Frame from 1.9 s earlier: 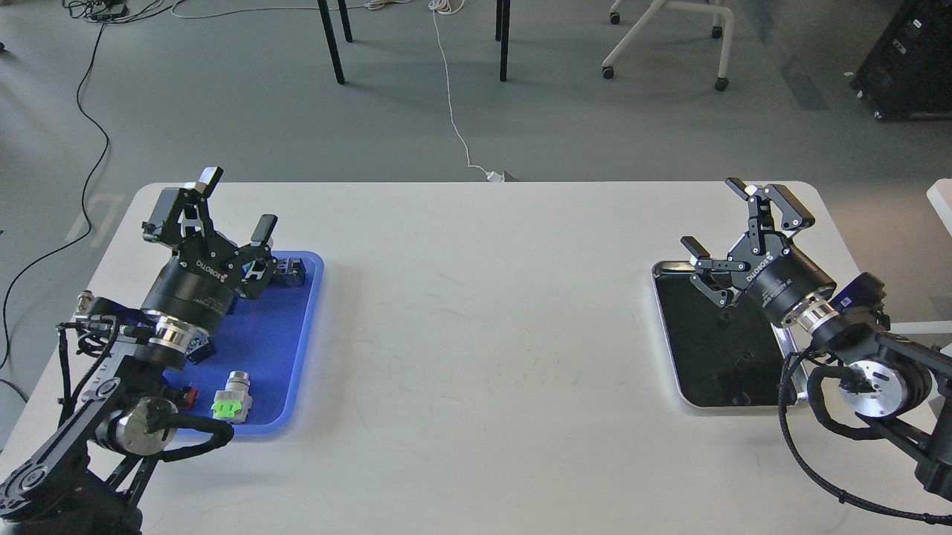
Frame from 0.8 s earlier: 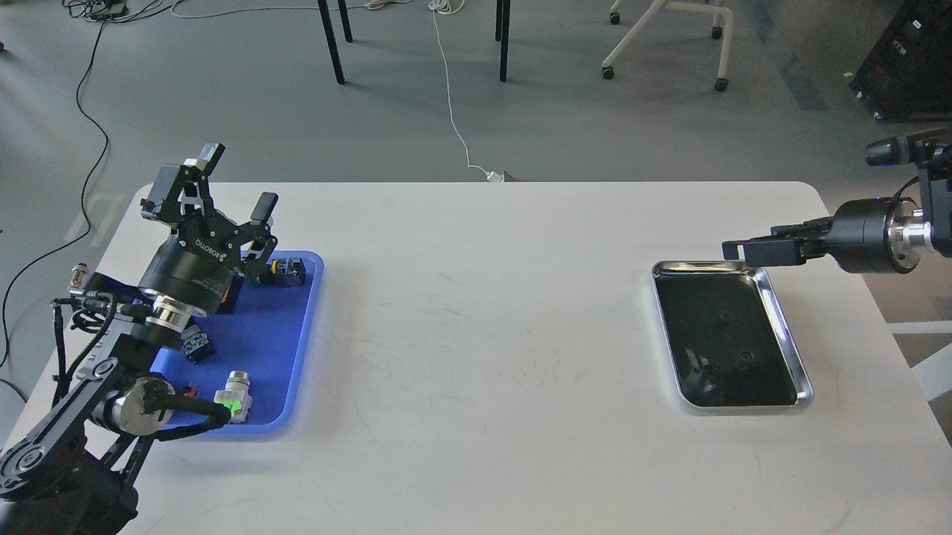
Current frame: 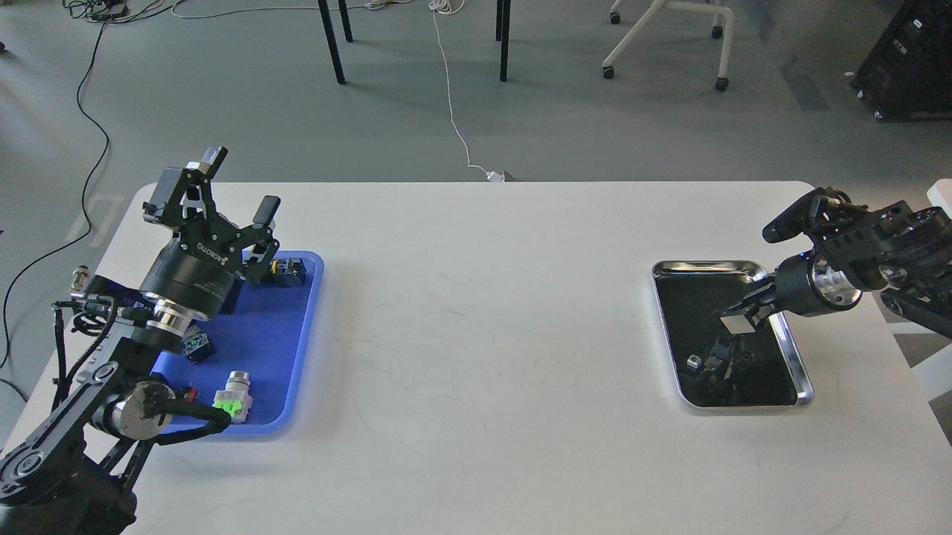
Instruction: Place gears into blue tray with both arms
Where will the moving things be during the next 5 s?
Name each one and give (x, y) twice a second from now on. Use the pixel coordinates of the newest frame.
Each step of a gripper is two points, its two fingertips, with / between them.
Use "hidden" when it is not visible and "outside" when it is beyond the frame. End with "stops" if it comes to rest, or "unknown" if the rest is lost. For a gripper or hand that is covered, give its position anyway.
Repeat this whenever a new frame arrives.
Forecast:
small black gear: hidden hidden (726, 317) (726, 318) (726, 320) (696, 288) (598, 258) (498, 310) (509, 327) (506, 339) (504, 351)
robot's right gripper: (721, 319)/(751, 296) (712, 324)/(737, 304) (711, 327)/(733, 309) (718, 327)/(730, 318) (722, 326)/(729, 321) (711, 300)/(719, 294) (588, 264)/(594, 257) (498, 314)/(503, 306) (510, 328)/(515, 320) (502, 353)/(508, 342) (502, 366)/(519, 333)

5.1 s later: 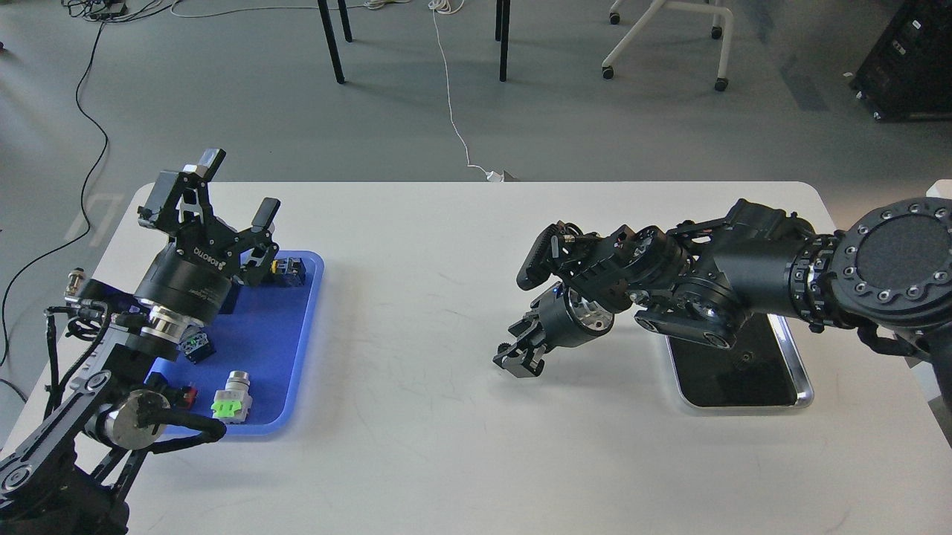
small black gear: (504, 351) (504, 351) (504, 351) (504, 351) hidden hidden hidden (504, 351) (485, 339) (382, 281) (273, 316)
robot's left gripper: (216, 150)/(271, 195) (215, 146)/(271, 192) (247, 145)/(293, 190) (448, 233)/(429, 246) (537, 343)/(512, 290) (557, 361)/(541, 318) (531, 367)/(517, 332) (522, 361)/(516, 347) (522, 353)/(519, 346) (391, 283)/(388, 275) (285, 317)/(280, 310)
robot's right gripper: (501, 369)/(519, 333) (495, 261)/(534, 251) (621, 158)/(606, 210) (757, 166)/(706, 217) (796, 172)/(742, 220) (797, 179)/(744, 227) (796, 181)/(743, 230) (796, 181)/(743, 230) (795, 181)/(742, 230) (786, 184)/(734, 232) (784, 186)/(732, 234)

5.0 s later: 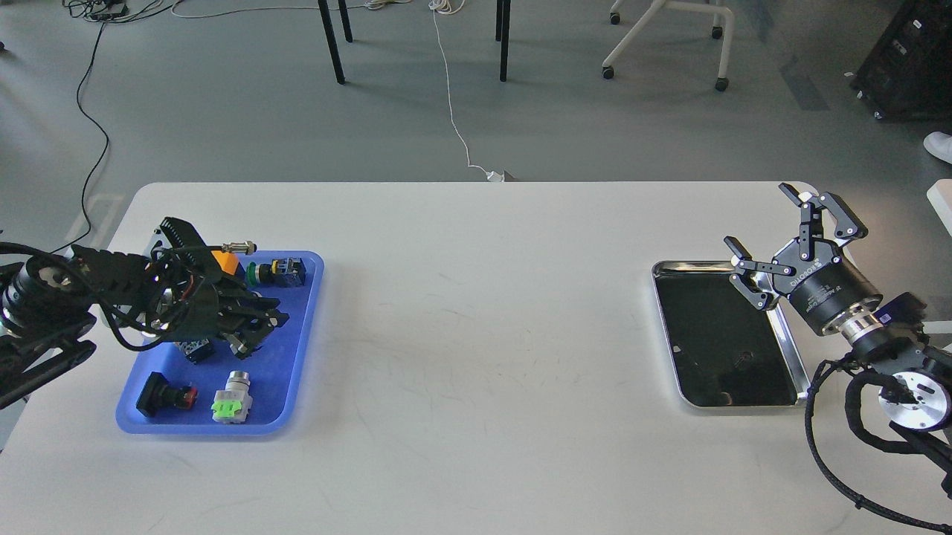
small black gear: (274, 315) (259, 327) (256, 329) stops
robot's left gripper: (286, 315)/(281, 309) (271, 329)/(266, 322) (264, 329)/(255, 318) (267, 332)/(258, 321) (272, 341)/(247, 313) (319, 313)/(291, 274) (362, 128)/(349, 160) (244, 108)/(290, 158) (244, 118)/(289, 169) stops
robot's right gripper: (784, 186)/(732, 234) (785, 185)/(733, 233) (785, 185)/(733, 233) (785, 186)/(733, 234) (785, 186)/(733, 234) (785, 185)/(733, 233) (783, 185)/(730, 234) (765, 176)/(732, 233) (708, 258)/(748, 262) (745, 357)/(782, 328) (731, 373)/(759, 348)

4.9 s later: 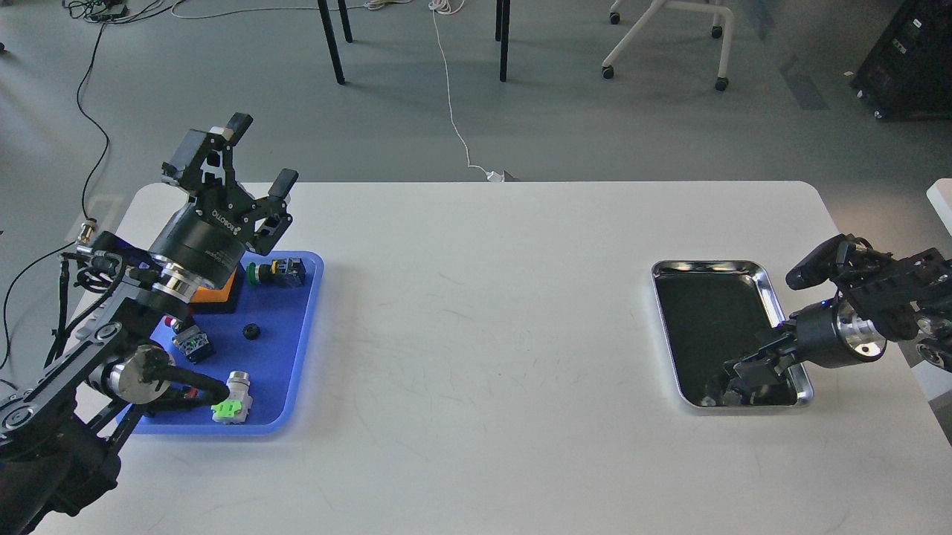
small black gear: hidden hidden hidden (735, 363) (687, 323) (567, 319) (492, 356) (472, 378) stops
robot's left gripper: (243, 115)/(290, 166) (243, 115)/(290, 166) (243, 115)/(290, 166) (243, 115)/(290, 166) (243, 116)/(291, 167) (244, 118)/(291, 169) (244, 123)/(290, 174) (245, 123)/(291, 174) (244, 123)/(290, 174) (242, 121)/(287, 172) (371, 188)/(375, 222)
robot's right gripper: (731, 371)/(759, 346) (732, 372)/(759, 348) (731, 371)/(745, 358) (732, 368)/(740, 361) (693, 315)/(701, 307) (557, 325)/(564, 316) (486, 363)/(493, 351) (467, 387)/(478, 369) (471, 353)/(500, 318) (557, 206)/(582, 233) (723, 174)/(680, 225)

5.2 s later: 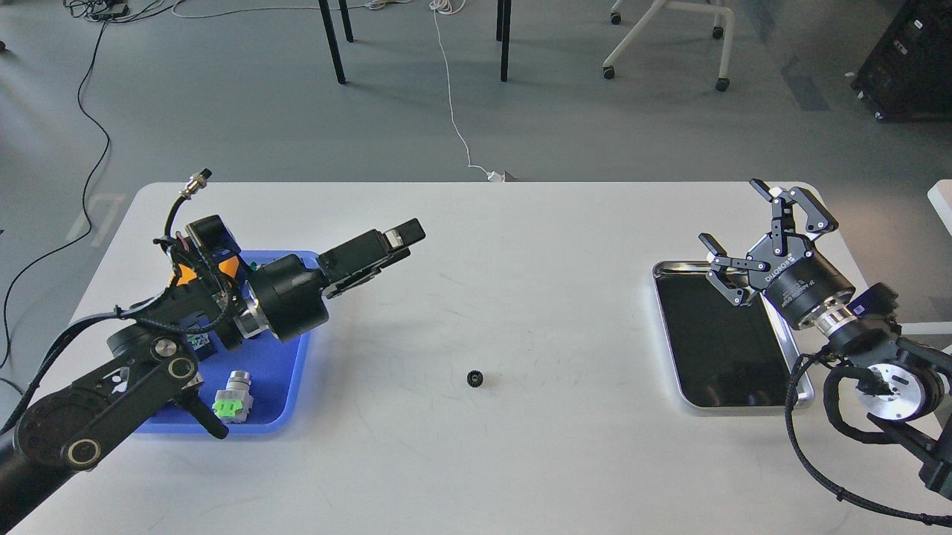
small black gear: (474, 379) (474, 379) (474, 379) (474, 379) (474, 379) (441, 368) (338, 335) (258, 331) (250, 355) (245, 354) (241, 357)
robot's left gripper: (437, 239)/(420, 253) (500, 364)/(477, 312) (500, 389)/(483, 345) (492, 399)/(477, 361) (488, 384)/(485, 377) (487, 365)/(485, 360) (346, 303)/(343, 297) (267, 340)/(264, 335) (261, 357)/(255, 348) (258, 357)/(250, 346) (257, 357)/(245, 341)

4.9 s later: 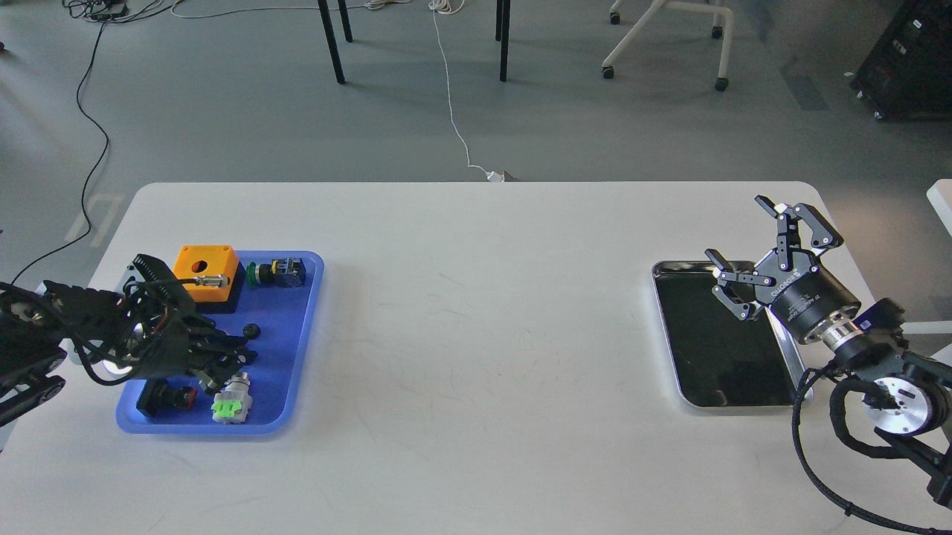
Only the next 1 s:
robot's left gripper: (256, 356)/(247, 343) (257, 358)/(239, 335) (328, 253)/(296, 237)

